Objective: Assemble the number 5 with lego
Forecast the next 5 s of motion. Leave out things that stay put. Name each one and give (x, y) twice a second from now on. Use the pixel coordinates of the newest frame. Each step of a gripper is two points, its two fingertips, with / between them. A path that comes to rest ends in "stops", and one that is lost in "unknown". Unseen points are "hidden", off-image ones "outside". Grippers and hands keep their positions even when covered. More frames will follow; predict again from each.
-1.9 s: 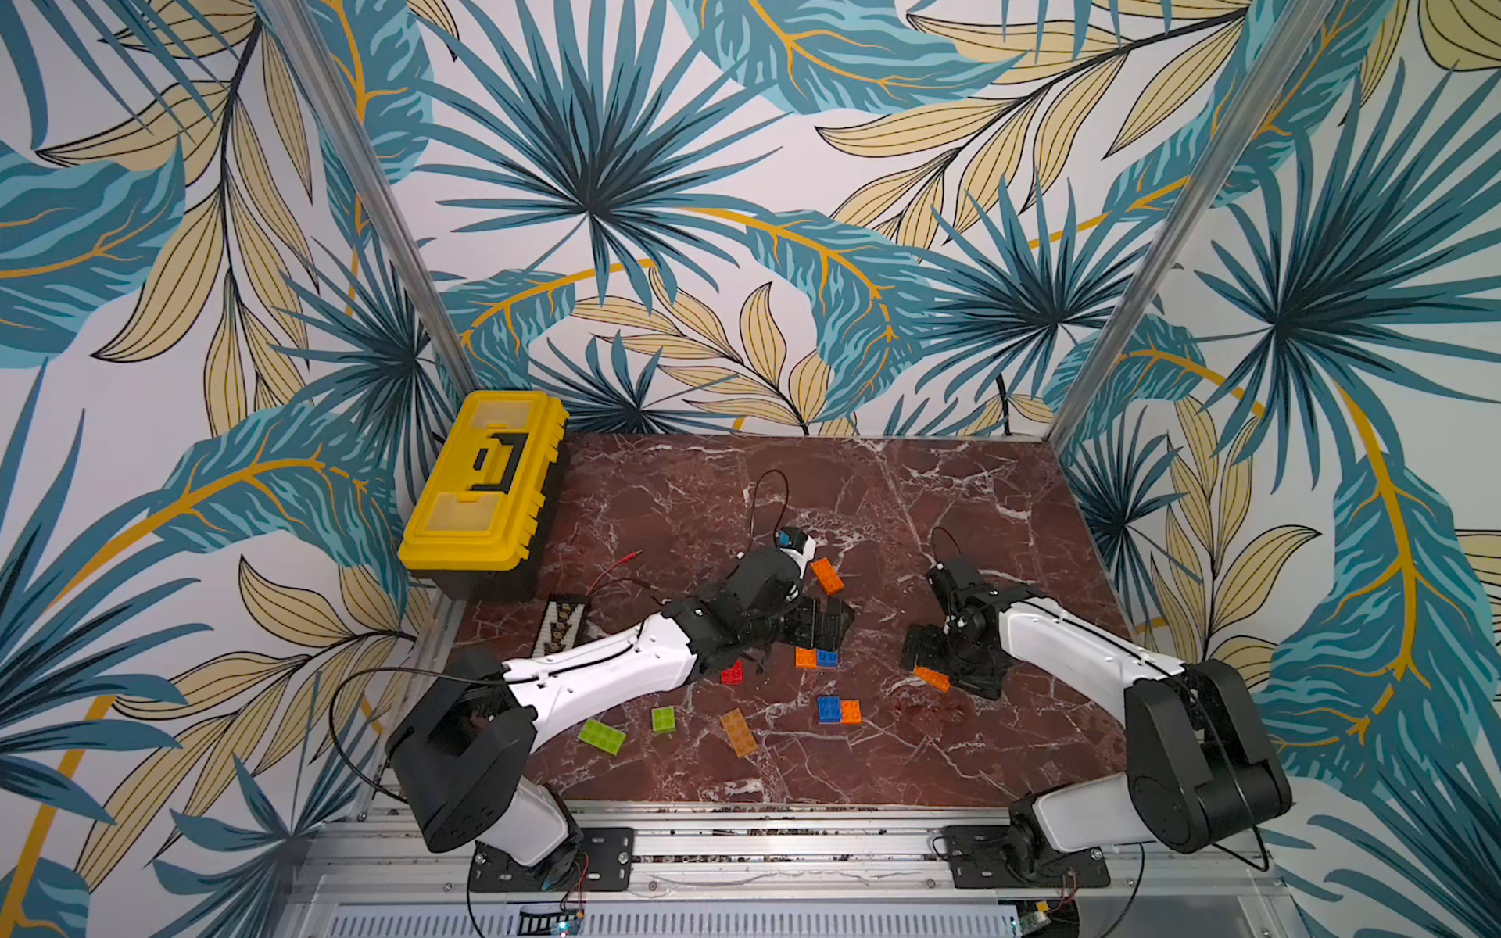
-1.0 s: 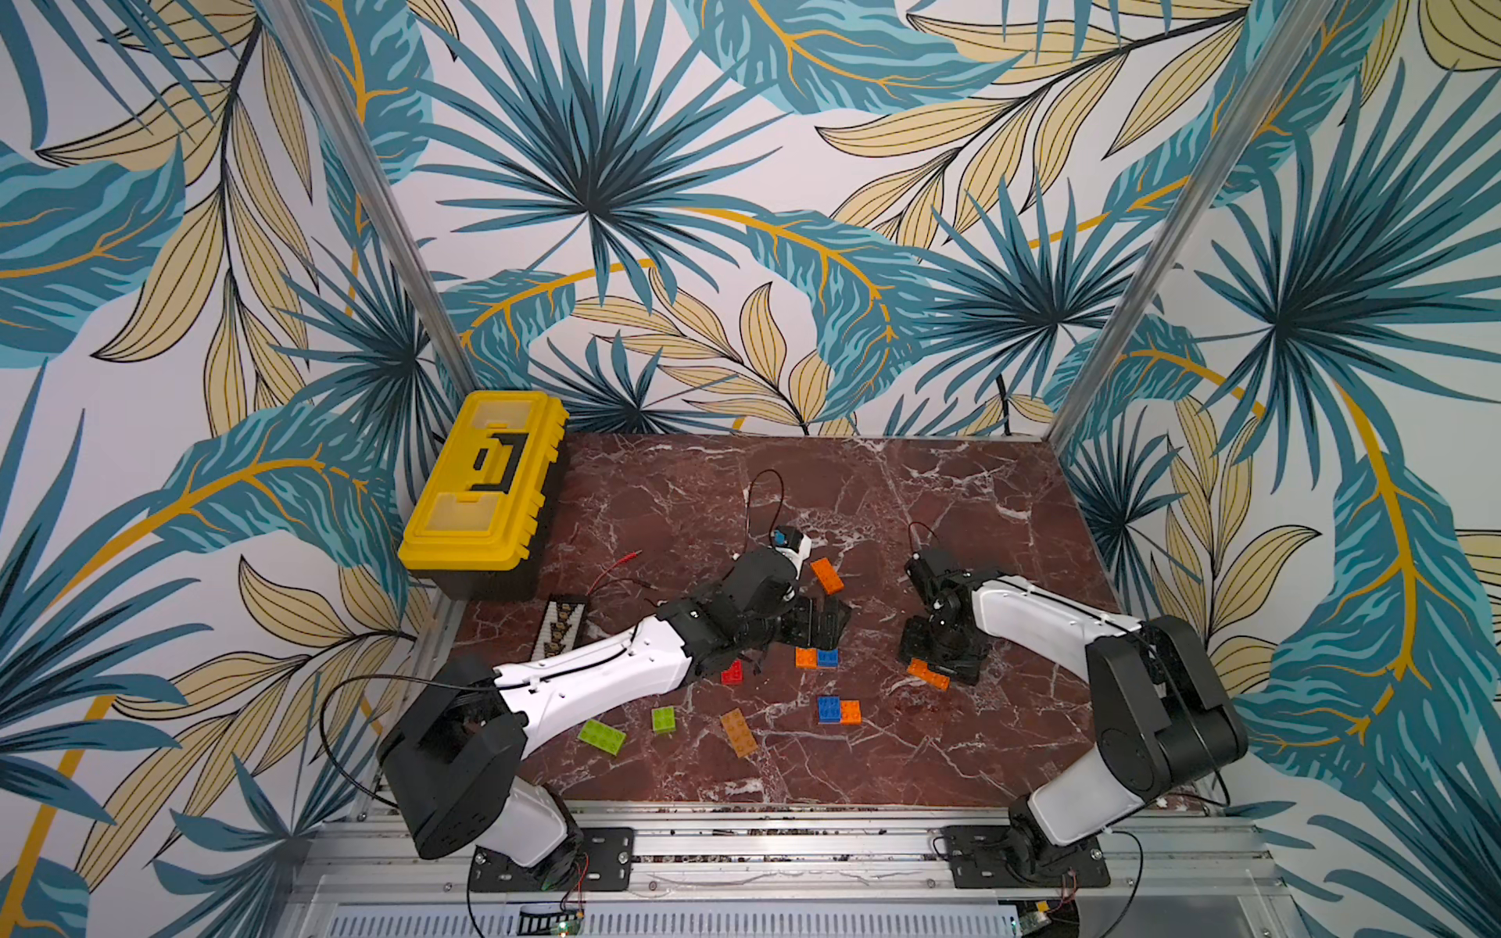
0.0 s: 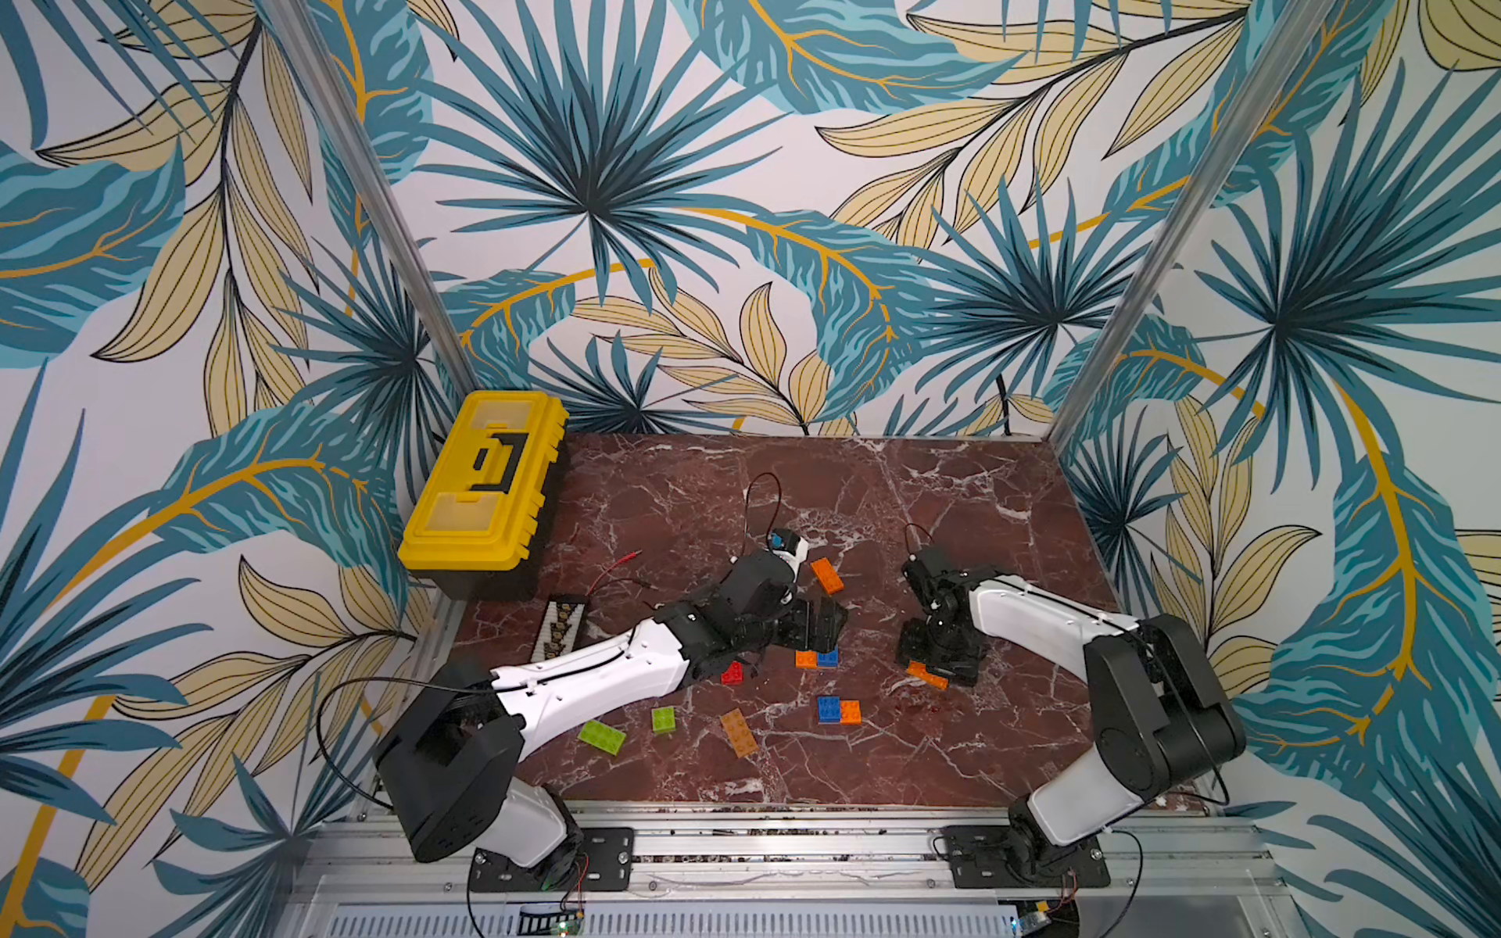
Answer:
long orange lego brick: (929, 675) (925, 676) (910, 680) hidden hidden hidden hidden hidden hidden (840, 711) (840, 711)
robot's left gripper: (792, 605)/(847, 616) (786, 611)/(841, 622) (746, 625)/(800, 626) (733, 644)/(786, 641) (728, 653)/(781, 648) stops
robot's right gripper: (906, 667)/(949, 680) (906, 663)/(946, 675) (877, 675)/(917, 679) (838, 687)/(878, 685) (815, 704)/(855, 699) stops

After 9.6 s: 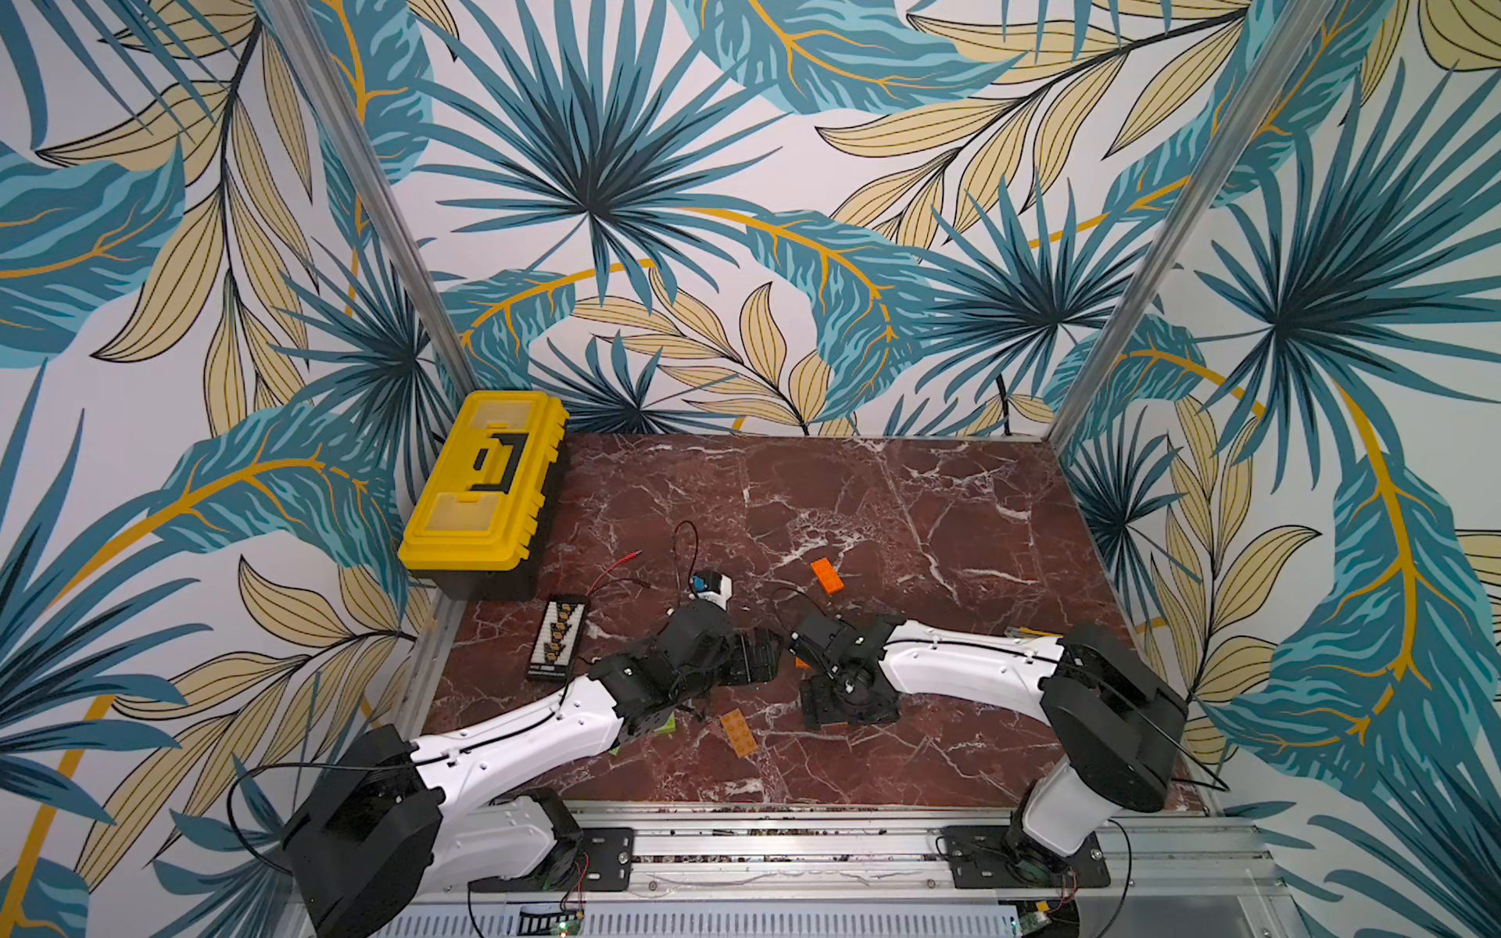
robot's left gripper: (729, 646)/(783, 642) (729, 645)/(783, 642) (729, 645)/(783, 642) (729, 645)/(783, 642) (729, 645)/(783, 642) (729, 645)/(783, 642) (724, 642)/(778, 638) (711, 624)/(764, 616) stops
robot's right gripper: (813, 719)/(866, 714) (812, 719)/(864, 712) (812, 718)/(860, 712) (812, 718)/(860, 712) (812, 716)/(860, 712) (816, 714)/(856, 711) (826, 689)/(867, 687) (809, 637)/(849, 638) (800, 641)/(840, 641) stops

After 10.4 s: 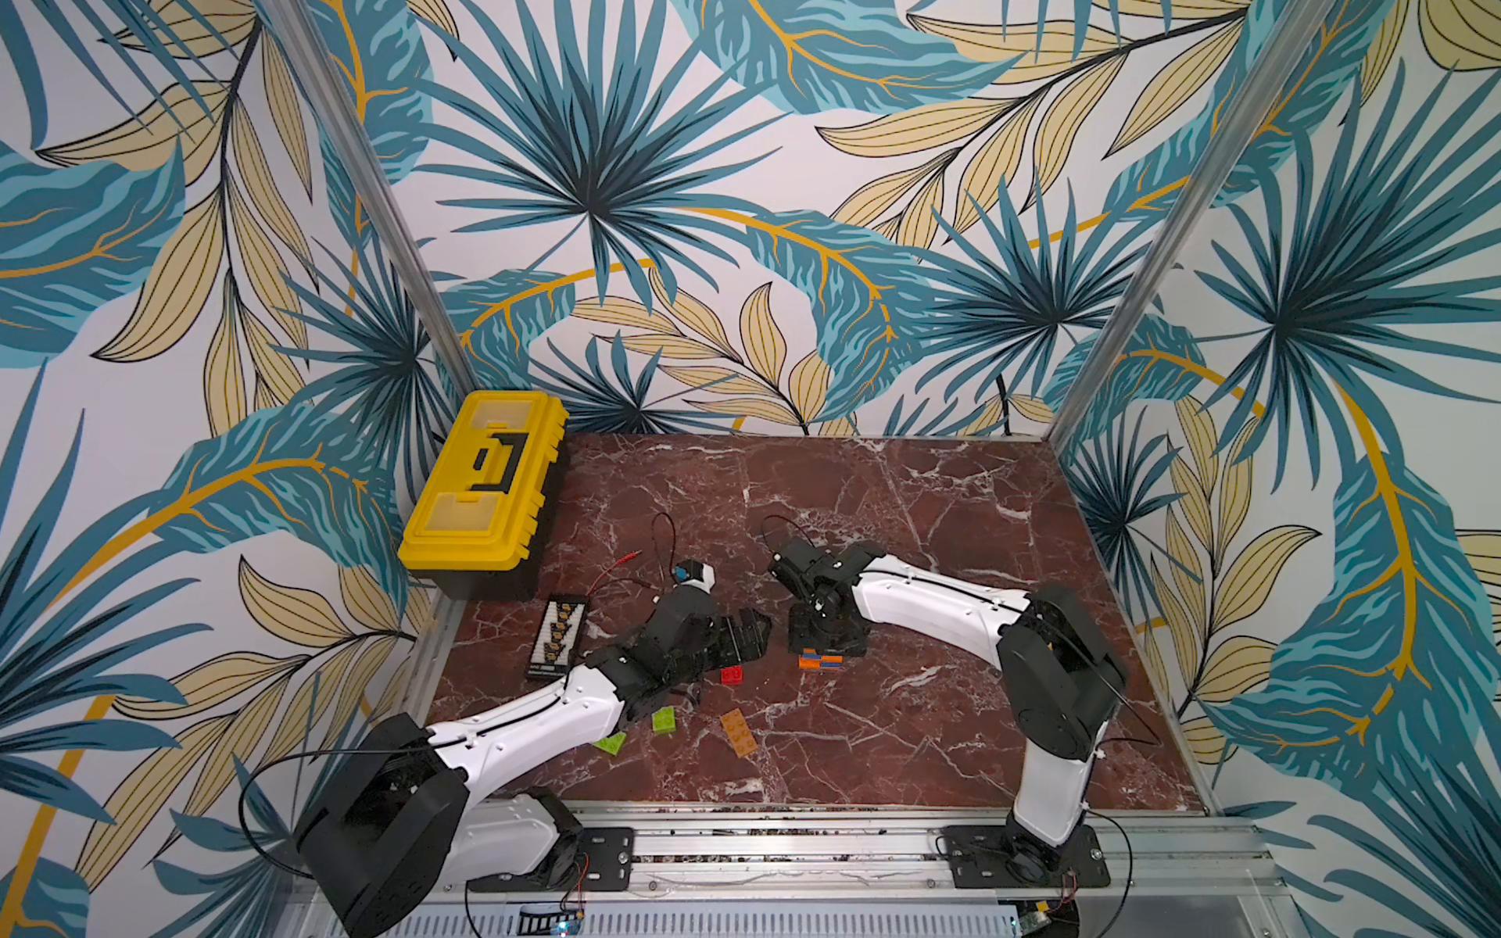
long orange lego brick: hidden hidden (822, 647) (818, 640) (818, 640) (818, 640) (818, 640) (808, 637) (783, 619) (757, 588) (753, 582)
small blue lego brick: (809, 654) (809, 654) (809, 654) (809, 652) (809, 652) (809, 652) (806, 649) (796, 644) (772, 625) (745, 593) (742, 588)
small orange lego brick: (833, 654) (833, 654) (832, 654) (830, 652) hidden hidden hidden hidden (791, 639) (766, 604) (760, 599)
small orange lego brick: (809, 664) (809, 664) (809, 664) (809, 664) (809, 664) (809, 664) (806, 663) (795, 659) (768, 642) (741, 609) (737, 607)
small blue lego brick: (830, 664) (830, 664) (830, 664) (830, 664) hidden hidden hidden hidden (785, 650) (759, 618) (754, 613)
robot's left gripper: (719, 635)/(769, 622) (719, 634)/(770, 622) (727, 628)/(777, 618) (736, 634)/(786, 626) (743, 636)/(792, 627) (742, 635)/(791, 627) (736, 634)/(786, 625) (727, 633)/(777, 623) (707, 638)/(758, 626) (688, 634)/(739, 621) (686, 636)/(737, 623)
robot's right gripper: (800, 647)/(840, 648) (797, 649)/(845, 651) (809, 619)/(864, 618) (815, 635)/(851, 608) (816, 659)/(837, 624) (810, 659)/(826, 628) (810, 660)/(821, 638) (803, 653)/(812, 637) (771, 634)/(778, 621) (747, 596)/(753, 586) (745, 588)/(751, 580)

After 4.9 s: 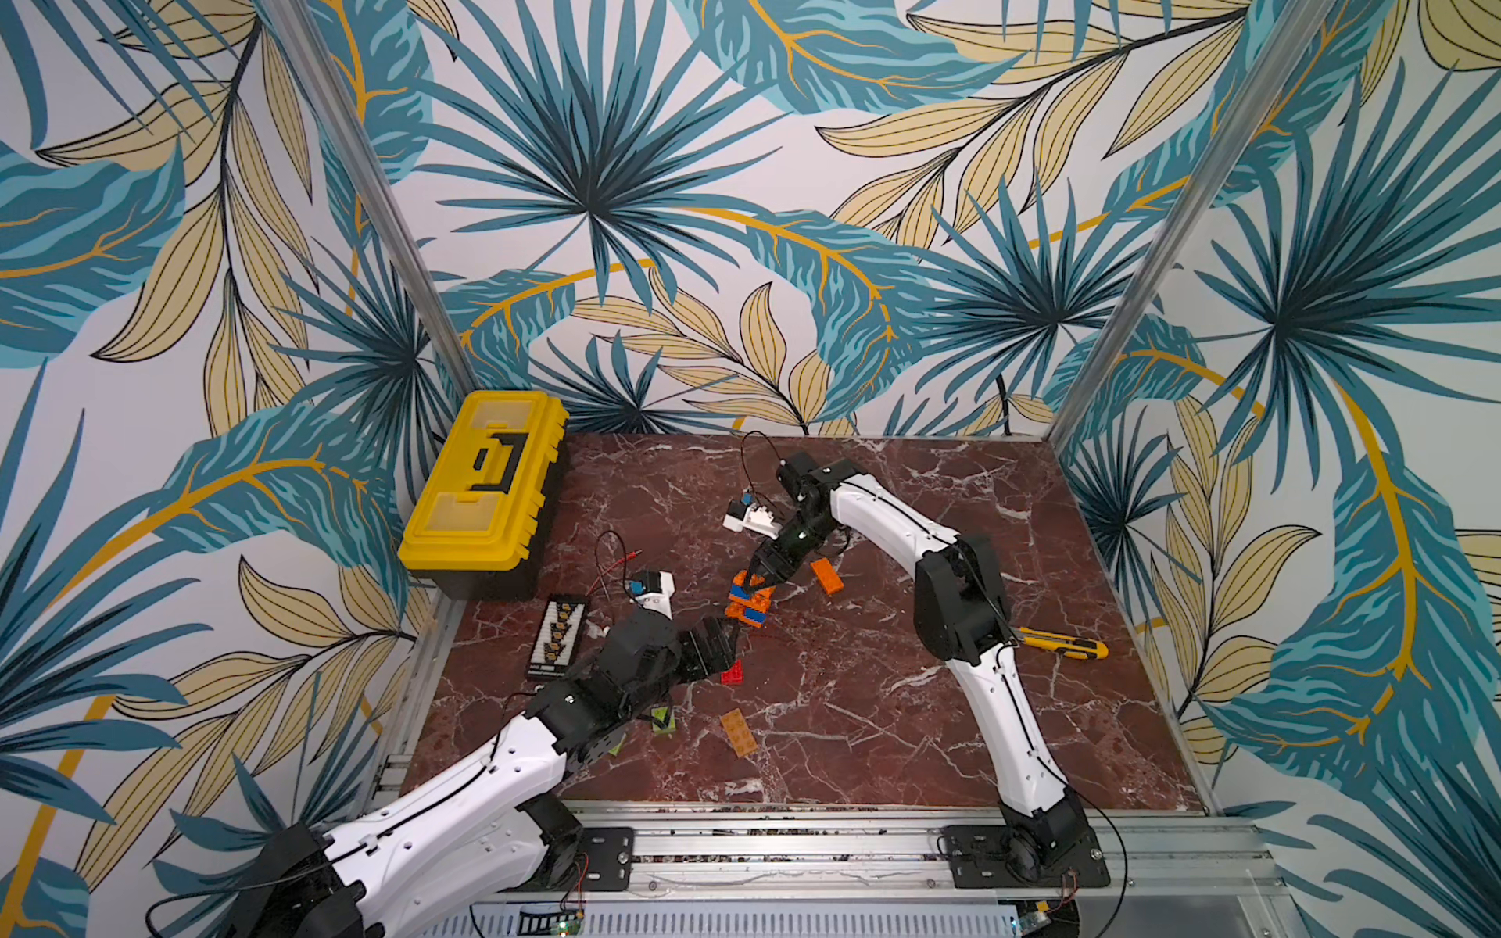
long tan lego brick: (739, 734) (739, 734) (739, 734) hidden hidden hidden hidden hidden hidden (790, 682) (796, 684)
robot's left gripper: (686, 636)/(737, 623) (685, 637)/(736, 625) (667, 645)/(721, 630) (625, 685)/(681, 657) (613, 692)/(668, 660) (596, 696)/(648, 656) (592, 699)/(645, 658) (594, 697)/(647, 657) (596, 697)/(648, 658) (629, 678)/(680, 646) (666, 677)/(716, 652)
robot's right gripper: (744, 590)/(750, 582) (743, 575)/(753, 566) (756, 543)/(780, 532) (772, 665)/(809, 653) (729, 728)/(766, 705) (722, 740)/(754, 717) (730, 747)/(757, 726) (728, 745)/(750, 728) (735, 738)/(751, 725) (781, 709)/(794, 693) (804, 702)/(810, 682)

